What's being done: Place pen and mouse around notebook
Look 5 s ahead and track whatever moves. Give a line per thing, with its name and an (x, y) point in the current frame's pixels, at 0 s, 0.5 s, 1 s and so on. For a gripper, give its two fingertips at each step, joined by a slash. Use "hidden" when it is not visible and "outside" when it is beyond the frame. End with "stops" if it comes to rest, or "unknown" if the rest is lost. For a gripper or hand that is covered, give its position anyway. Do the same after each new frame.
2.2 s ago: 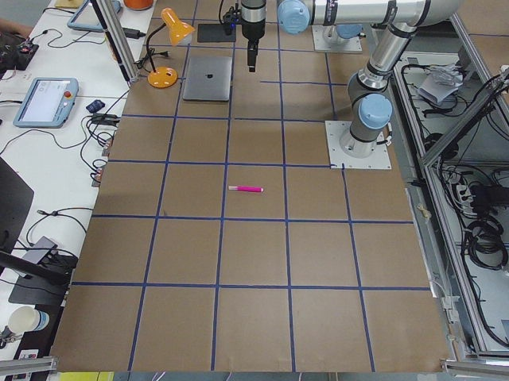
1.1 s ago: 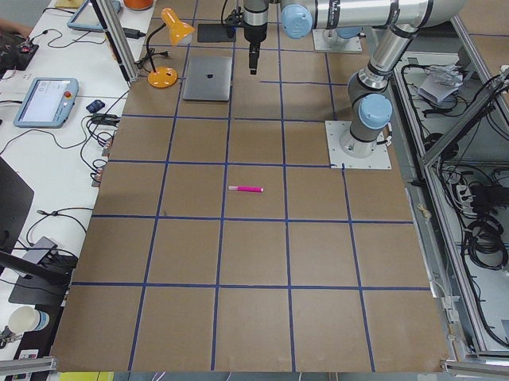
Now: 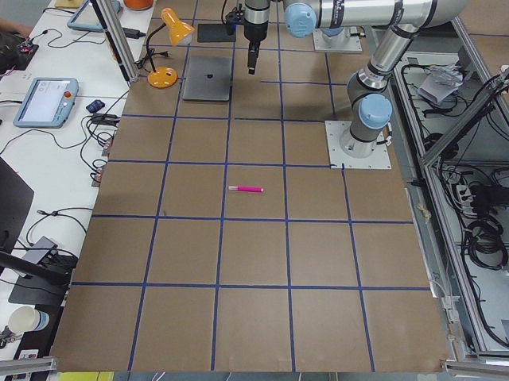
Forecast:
pink pen: (246, 189) (246, 189) (246, 189) (246, 189) (246, 189) (246, 189) (246, 189) (246, 189) (246, 189) (245, 187) (240, 179)
white computer mouse: hidden hidden (257, 9) (257, 9) (257, 8) (251, 6) (235, 3) (225, 9) (218, 19) (213, 27) (213, 29)
robot's left gripper: (252, 75)/(254, 59) (250, 106)/(251, 89) (247, 152)/(248, 133) (240, 179)/(241, 159) (236, 189)/(236, 169) (240, 192)/(240, 173) (243, 193)/(243, 176) (245, 195)/(245, 178) (245, 194)/(245, 180) (246, 192)/(246, 183) (246, 190)/(246, 186)
robot's right gripper: outside (250, 1)/outside (254, 8)/outside (256, 12)/(259, 3) (255, 14)/(258, 6) (254, 12)/(256, 7) (239, 7)/(240, 1) (215, 21)/(214, 15) (211, 30)/(210, 24) (214, 34)/(212, 27) (215, 30)/(214, 21)

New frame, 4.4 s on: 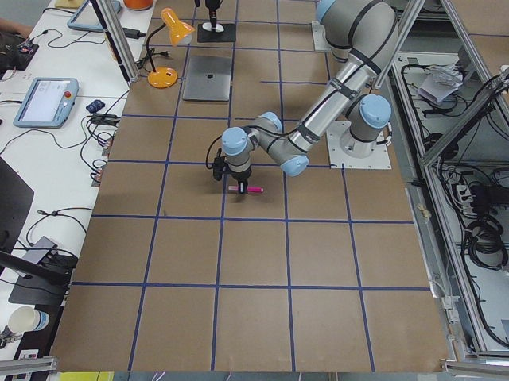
pink pen: (246, 189) (241, 181) (237, 173) (231, 154) (229, 129) (233, 110) (237, 91) (241, 84) (245, 82) stops
robot's left gripper: (245, 193)/(246, 182) (246, 190)/(246, 187) (241, 183)/(240, 179) (230, 155)/(229, 152) (228, 129)/(226, 126) (231, 103)/(228, 101) (239, 90)/(236, 88) (244, 84)/(241, 83) (248, 82)/(245, 81) (250, 82)/(242, 79) (241, 89)/(227, 80)
robot's right gripper: (213, 33)/(212, 27) (214, 32)/(213, 24) (220, 13)/(221, 5) outside outside outside outside outside stops

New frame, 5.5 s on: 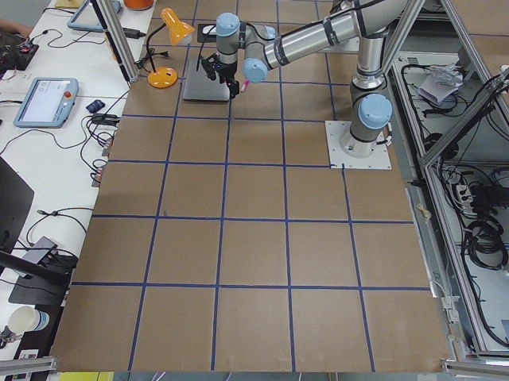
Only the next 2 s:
robot's left gripper: (233, 98)/(223, 84) (229, 103)/(224, 87) (236, 88)/(233, 71) (243, 79)/(241, 63) (245, 75)/(244, 59)

